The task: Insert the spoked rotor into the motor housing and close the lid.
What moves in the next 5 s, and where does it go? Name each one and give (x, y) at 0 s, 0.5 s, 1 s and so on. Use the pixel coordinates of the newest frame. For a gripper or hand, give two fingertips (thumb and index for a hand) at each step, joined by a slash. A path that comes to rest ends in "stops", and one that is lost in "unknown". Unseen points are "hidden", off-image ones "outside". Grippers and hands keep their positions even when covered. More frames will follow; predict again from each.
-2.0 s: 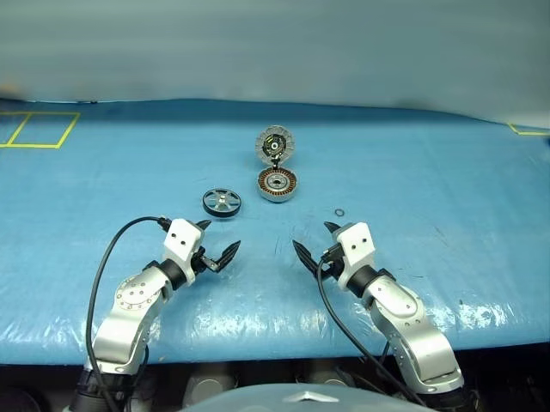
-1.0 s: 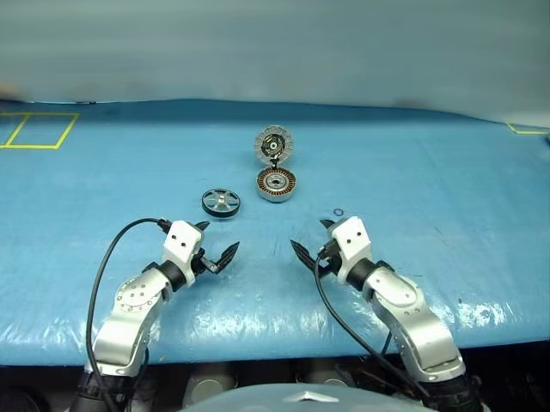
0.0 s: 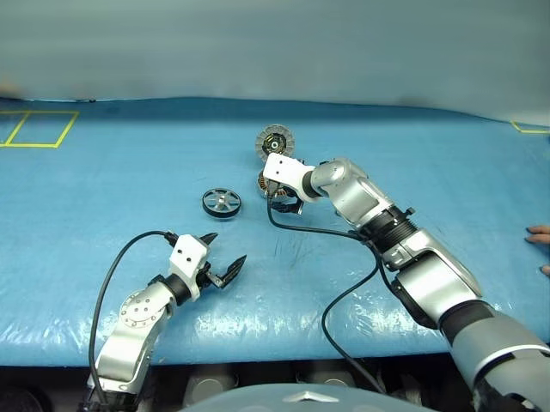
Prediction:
motor housing with copper coils: (277, 184) (274, 196) (272, 211) (266, 231) (263, 244) (263, 251) stops
round grey motor lid: (274, 145) (271, 157) (266, 171) (265, 187) (265, 198) (266, 204) stops
small metal washer: hidden hidden hidden hidden hidden hidden (335, 215) (335, 215) hidden hidden (260, 247)
left gripper: (218, 233)/(247, 255) (218, 233)/(247, 254) (217, 231)/(247, 252) (215, 231)/(244, 253) (213, 232)/(241, 254) (218, 235)/(246, 263) (234, 257)/(260, 289) (235, 259)/(260, 292) (230, 258)/(257, 289) (226, 257)/(254, 286) (223, 255)/(251, 284)
right gripper: (267, 205)/(277, 174) (266, 213)/(273, 189) (266, 223)/(272, 206) (259, 243)/(266, 223) (254, 257)/(263, 234) (260, 249)/(289, 226) (319, 212)/(340, 209) (327, 214)/(338, 212) (308, 225)/(314, 223) (280, 238)/(285, 235) (258, 249)/(263, 245)

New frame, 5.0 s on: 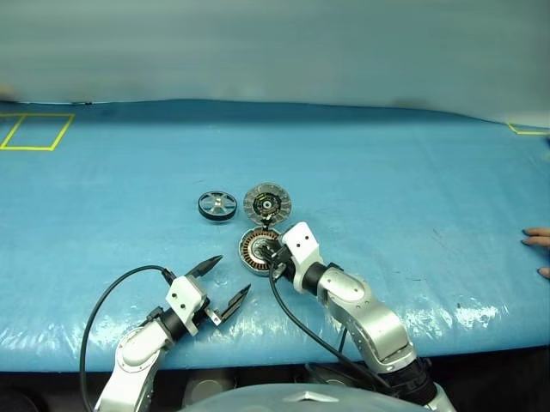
left gripper: (223, 255)/(251, 284) (222, 255)/(251, 284) (222, 256)/(250, 284) (224, 254)/(252, 282) (224, 255)/(252, 282) (222, 255)/(250, 282) (211, 243)/(240, 266) (202, 211)/(226, 236) (193, 180)/(211, 207) (203, 177)/(212, 199) (217, 188)/(217, 204)
right gripper: (258, 249)/(263, 245) (257, 249)/(264, 242) (259, 247)/(269, 238) (264, 246)/(267, 244) (261, 246)/(264, 244) (263, 246)/(265, 243) (268, 247)/(270, 244) (273, 252)/(276, 249) (279, 257)/(282, 255) (281, 260)/(284, 258) (282, 262)/(285, 260)

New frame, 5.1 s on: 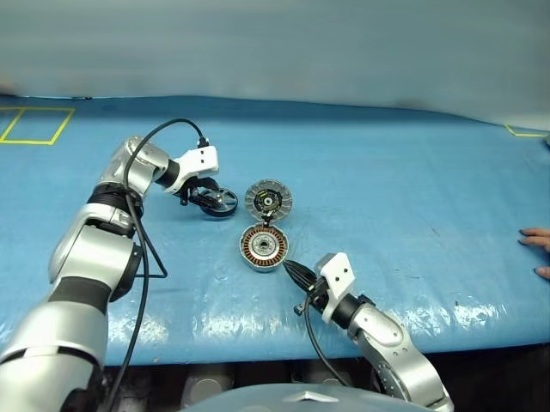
spoked rotor: (218, 203) (205, 204) (188, 205) (171, 206) (202, 220) (239, 227) (260, 233) (258, 237) (266, 240) stops
left gripper: (220, 191)/(218, 205) (205, 194)/(203, 207) (190, 197)/(188, 209) (174, 200)/(173, 210) (204, 212)/(202, 225) (239, 218)/(237, 232) (258, 223)/(256, 238) (259, 226)/(255, 242) (263, 220)/(256, 241) (252, 197)/(249, 208) (240, 181)/(239, 185)
right gripper: (283, 262)/(285, 260) (283, 264)/(286, 262) (284, 265)/(287, 263) (285, 266)/(288, 264) (287, 269)/(289, 267) (289, 271)/(290, 269) stops
hand on the right: (534, 270)/(518, 241) (534, 271)/(519, 241) (535, 271)/(519, 242) (535, 272)/(520, 242) (535, 272)/(520, 242) (536, 271)/(520, 241) (536, 271)/(520, 241) (536, 271)/(519, 240) (524, 264)/(507, 236) (464, 230)/(440, 212) (387, 212)/(360, 201)

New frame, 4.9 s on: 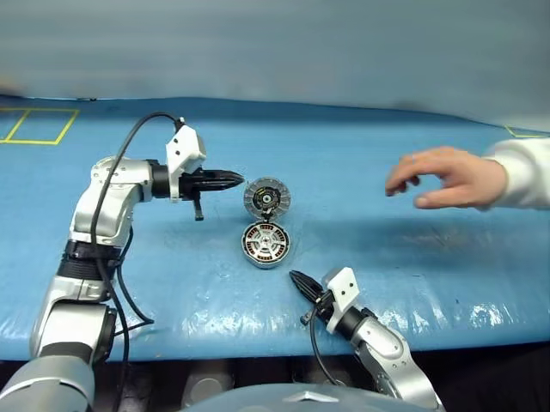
motor housing with copper coils: (266, 245) (266, 245) (268, 245) (270, 245) (268, 239) (275, 235) (279, 235) (278, 234) (276, 230) stops
round grey motor lid: (267, 198) (267, 198) (269, 198) (272, 198) (266, 193) (283, 189) (283, 190) (280, 188) (278, 187) stops
spoked rotor: (266, 242) (266, 242) (268, 243) (270, 242) (268, 236) (275, 232) (279, 232) (278, 230) (282, 224) (311, 213) (338, 236)
left gripper: (244, 178)/(243, 181) (225, 196)/(224, 198) (225, 198)/(224, 201) (227, 200)/(226, 203) stops
hand on the right: (415, 203)/(387, 192) (275, 247)/(254, 236) (276, 248)/(250, 233) (278, 245)/(250, 232) (278, 245)/(252, 228) (283, 238)/(257, 221) (288, 240)/(261, 224) (288, 237)/(258, 221) (292, 231)/(265, 215) (323, 217)/(292, 202) (347, 238)/(325, 224)
hand on the left: outside outside outside outside outside outside (305, 224)/(270, 257) (301, 225)/(268, 253) (299, 224)/(266, 250) (301, 226)/(267, 252) (540, 342)/(509, 342)

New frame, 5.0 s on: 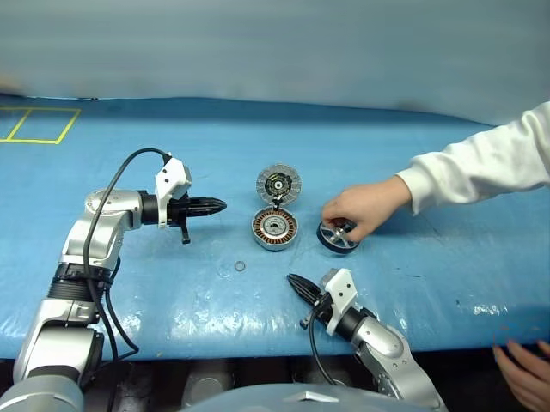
small metal washer: (240, 265) (240, 265) (243, 239) (268, 227) (273, 225) stops
left gripper: (227, 204)/(226, 207) (228, 205)/(227, 208) (227, 206)/(226, 208) (227, 206)/(226, 209) (227, 207)/(226, 209) (228, 208)/(227, 210) (228, 208)/(227, 211) (228, 210)/(227, 213) (228, 213)/(227, 215) (230, 217)/(232, 226) (234, 229)/(249, 262)
right gripper: (286, 276)/(289, 274) (287, 276)/(289, 274) (287, 276)/(289, 273) (287, 275)/(289, 273) (287, 275)/(289, 273) (287, 275)/(289, 273) (287, 275)/(289, 273) (288, 277)/(289, 274) (288, 277)/(290, 275) (292, 275)/(294, 273) (309, 259)/(313, 255)
hand on the right: (347, 238)/(325, 224) (293, 245)/(276, 233) (263, 248)/(248, 233) (273, 230)/(264, 228) (274, 221)/(266, 220) (272, 225)/(266, 219) (288, 208)/(279, 197) (337, 243)/(309, 203) (397, 242)/(369, 202) outside outside

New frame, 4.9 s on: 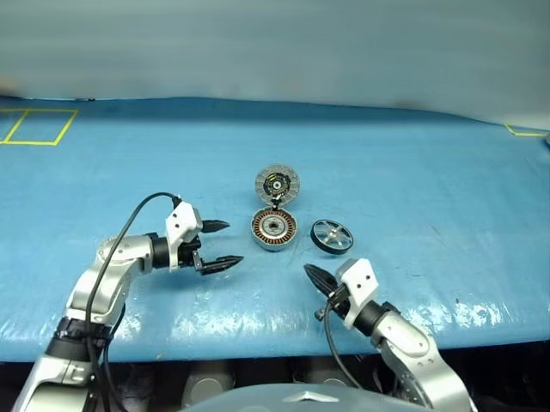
left gripper: (230, 225)/(244, 257) (247, 246)/(269, 280) (246, 248)/(270, 282) (248, 248)/(273, 283) (251, 249)/(276, 283) (251, 250)/(277, 284) (251, 254)/(276, 289) stops
right gripper: (303, 266)/(306, 264) (331, 233)/(343, 220) (330, 234)/(338, 224) (327, 238)/(333, 230) (326, 240)/(332, 232) (323, 249)/(333, 235) (315, 244)/(331, 230) (317, 240)/(334, 228) (318, 240)/(336, 232) (321, 242)/(338, 234) (327, 247)/(339, 238)

